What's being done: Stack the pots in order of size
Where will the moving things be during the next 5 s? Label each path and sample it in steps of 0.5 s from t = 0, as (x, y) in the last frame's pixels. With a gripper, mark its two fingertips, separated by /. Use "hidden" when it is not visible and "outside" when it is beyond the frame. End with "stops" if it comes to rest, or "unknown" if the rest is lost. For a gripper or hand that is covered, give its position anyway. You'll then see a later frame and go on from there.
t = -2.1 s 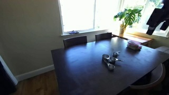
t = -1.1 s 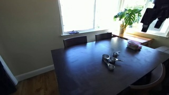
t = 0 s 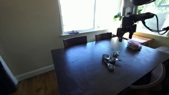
gripper: (129, 39)/(121, 41) (129, 39)/(121, 42) (128, 41)/(122, 44) (123, 46)/(121, 50) (122, 46)/(120, 50) (122, 51)/(121, 55) (120, 56)/(120, 60) (118, 57)/(118, 61) (118, 58)/(118, 62) (117, 58)/(117, 61) (117, 59)/(117, 61)

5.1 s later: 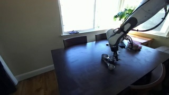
medium metal measuring cup: (113, 60) (114, 56) (114, 52) (110, 51) (107, 53) (106, 55) stops
gripper: (117, 59)/(117, 61) (117, 57)/(117, 59) (118, 53)/(118, 54) (114, 52)/(114, 53) (111, 54)/(111, 55) (110, 56)/(110, 57) (110, 55)/(110, 57) (110, 51)/(111, 55) (114, 47)/(115, 51) (117, 48)/(118, 51) (120, 51)/(120, 55)

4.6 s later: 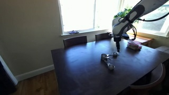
gripper: (118, 48)/(119, 52) (120, 51)/(120, 55) (121, 51)/(120, 56) (121, 53)/(120, 58) (120, 55)/(118, 59) (117, 53)/(117, 58) (116, 53)/(116, 57) (116, 53)/(116, 57) (115, 55)/(116, 59) (116, 56)/(116, 57) (116, 57)/(116, 57)

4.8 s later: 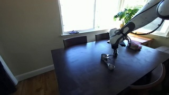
small metal measuring cup: (116, 54) (116, 55) (116, 55) (116, 55) (116, 55) (116, 55) (116, 55) (117, 57) (118, 60) (119, 62) (119, 62)
gripper: (116, 56)/(116, 57) (117, 56)/(117, 56) (116, 53)/(116, 54) (115, 53)/(116, 55) (117, 53)/(116, 57) (117, 55)/(117, 59) (117, 57)/(117, 61) (117, 59)/(118, 63) (119, 64)/(120, 68) (120, 64)/(122, 69) (116, 61)/(119, 65)

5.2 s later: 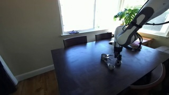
small metal measuring cup: (119, 62) (119, 62) (119, 62) (118, 62) (117, 61) (115, 59) (116, 59) (116, 58) (117, 58) (115, 58) (114, 59)
gripper: (115, 58)/(118, 63) (118, 54)/(122, 59) (118, 54)/(124, 58) (116, 58)/(122, 61) (116, 59)/(120, 61) (119, 59)/(120, 60) (121, 59)/(122, 59) (122, 57)/(123, 57) (122, 54)/(123, 55) (120, 54)/(121, 54) (119, 53)/(120, 54)

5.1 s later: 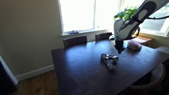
gripper: (119, 53)/(120, 54) (119, 55)/(121, 55) (117, 55)/(120, 59) (116, 54)/(121, 60) (114, 54)/(118, 60) (114, 54)/(116, 59) (114, 57)/(115, 59) (115, 58)/(115, 59) (115, 58)/(116, 59) (116, 57)/(117, 57) (116, 57)/(117, 58)

